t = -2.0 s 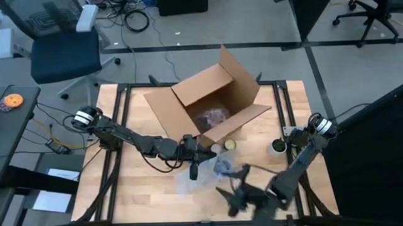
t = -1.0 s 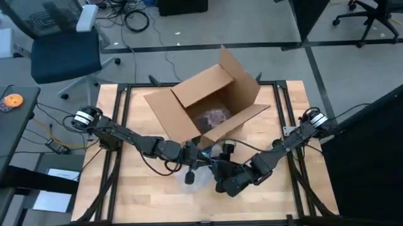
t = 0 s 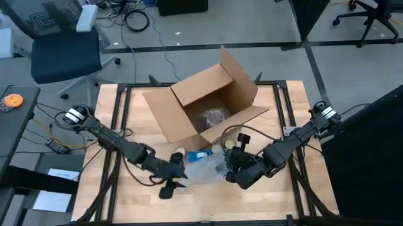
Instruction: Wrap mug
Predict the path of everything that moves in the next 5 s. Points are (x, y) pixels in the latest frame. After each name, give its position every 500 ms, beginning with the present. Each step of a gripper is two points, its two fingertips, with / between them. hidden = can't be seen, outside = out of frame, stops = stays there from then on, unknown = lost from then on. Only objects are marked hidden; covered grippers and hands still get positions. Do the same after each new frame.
clear bubble wrap sheet: (207, 170) (207, 170) (207, 170) (208, 169) (212, 167) (217, 166) (219, 166) (221, 167) stops
left gripper: (188, 178)/(186, 187) (185, 178)/(184, 187) (184, 178)/(184, 187) (190, 173)/(190, 179) (194, 163)/(195, 165) (203, 158)/(203, 160) (214, 161)/(215, 163) (220, 162)/(221, 164) (225, 165)/(226, 167) (231, 170)/(231, 172) (234, 172)/(233, 174)
right gripper: (225, 172)/(225, 155) (225, 171)/(226, 155) (226, 170)/(226, 155) (227, 170)/(226, 156) (228, 172)/(228, 159) (228, 173)/(229, 162) (223, 169)/(224, 159) (221, 167)/(223, 158) (227, 167)/(229, 158) (236, 166)/(237, 157) (236, 166)/(237, 158)

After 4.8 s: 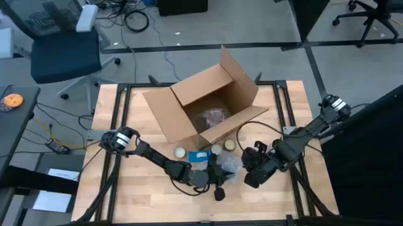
clear bubble wrap sheet: (224, 168) (220, 166) (219, 168) (218, 168) (217, 169) (216, 169) (215, 169) (214, 169) (212, 169) (210, 169) (214, 169)
left gripper: (235, 173)/(234, 175) (232, 171)/(232, 173) (228, 170)/(228, 172) (226, 169)/(226, 172) (224, 171)/(224, 173) (221, 170)/(221, 173) (216, 171)/(216, 176) (215, 172)/(214, 178) (205, 175)/(204, 183) (196, 180)/(196, 189) (206, 173)/(206, 180)
right gripper: (242, 166)/(242, 157) (228, 166)/(229, 159) (222, 166)/(223, 160) (218, 167)/(220, 161) (219, 168)/(220, 161) (216, 168)/(218, 161) (215, 169)/(217, 162) (216, 168)/(218, 163) (212, 168)/(214, 163) (208, 168)/(210, 162) (209, 165)/(212, 158)

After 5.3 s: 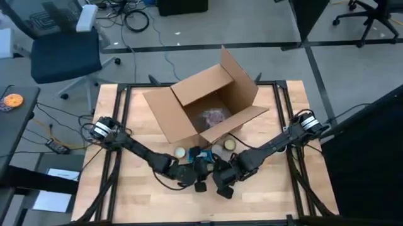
clear bubble wrap sheet: (217, 169) (226, 170) (227, 177) (226, 177) (227, 177) (228, 178) (229, 179) hidden hidden hidden hidden
left gripper: (213, 163)/(213, 171) (201, 170)/(202, 178) (202, 179)/(204, 186) (205, 178)/(207, 186) stops
right gripper: (210, 163)/(213, 155) (212, 159)/(213, 152) (212, 161)/(214, 153) (212, 164)/(214, 156) (208, 168)/(210, 159) (215, 162)/(217, 154) (210, 165)/(212, 157) (208, 165)/(211, 158) (207, 165)/(211, 159) (209, 168)/(211, 162) (214, 171)/(216, 163)

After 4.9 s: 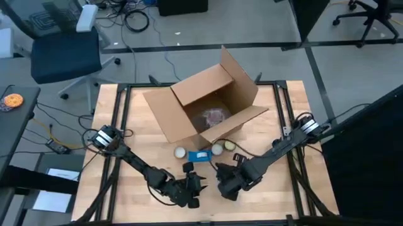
left gripper: (207, 178)/(208, 186) (207, 178)/(208, 185) (207, 178)/(208, 185) (207, 178)/(208, 185) (207, 178)/(208, 185) (207, 178)/(208, 185) (207, 178)/(208, 185) (206, 179)/(208, 186) (207, 177)/(208, 185) (209, 180)/(211, 187) (212, 187)/(214, 193)
right gripper: (215, 171)/(216, 163) (212, 170)/(214, 163) (212, 172)/(214, 164) (215, 173)/(216, 166) (217, 174)/(218, 166) (219, 175)/(220, 167) (217, 177)/(219, 168) (217, 181)/(219, 172) (219, 184)/(221, 175) (220, 187)/(222, 177) (221, 191)/(222, 181)

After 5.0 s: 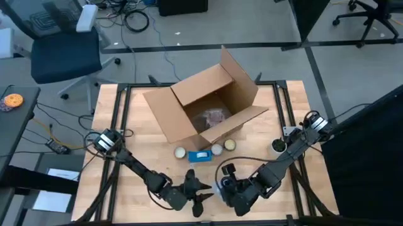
blue mug: (227, 190) (227, 190) (227, 190) (228, 189) (228, 190) (229, 190) (227, 190) (227, 192) (231, 195) (234, 196) (235, 196)
right gripper: (221, 191)/(222, 181) (219, 194)/(222, 183) (218, 196)/(222, 186) (222, 196)/(225, 186) (224, 194)/(227, 184) (225, 195)/(227, 185) (220, 190)/(223, 180) (222, 191)/(224, 181) (224, 193)/(226, 183) (227, 194)/(229, 184) (228, 194)/(230, 186)

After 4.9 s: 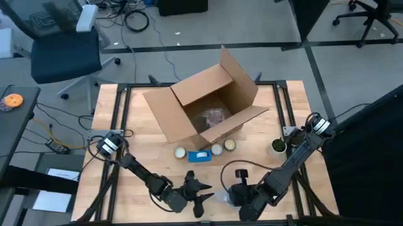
blue mug: (235, 196) (234, 196) (237, 198) hidden hidden hidden hidden hidden hidden hidden (246, 195)
clear bubble wrap sheet: (230, 196) (230, 196) (234, 198) (236, 197) (238, 195) (240, 194) (242, 193) stops
right gripper: (228, 195)/(230, 186) (227, 193)/(229, 185) (230, 195)/(232, 186) (229, 194)/(232, 186) (229, 194)/(231, 186) (226, 192)/(229, 186) (231, 191)/(234, 184) (232, 192)/(233, 185) (234, 191)/(234, 185) (236, 190)/(235, 183) (237, 189)/(236, 182)

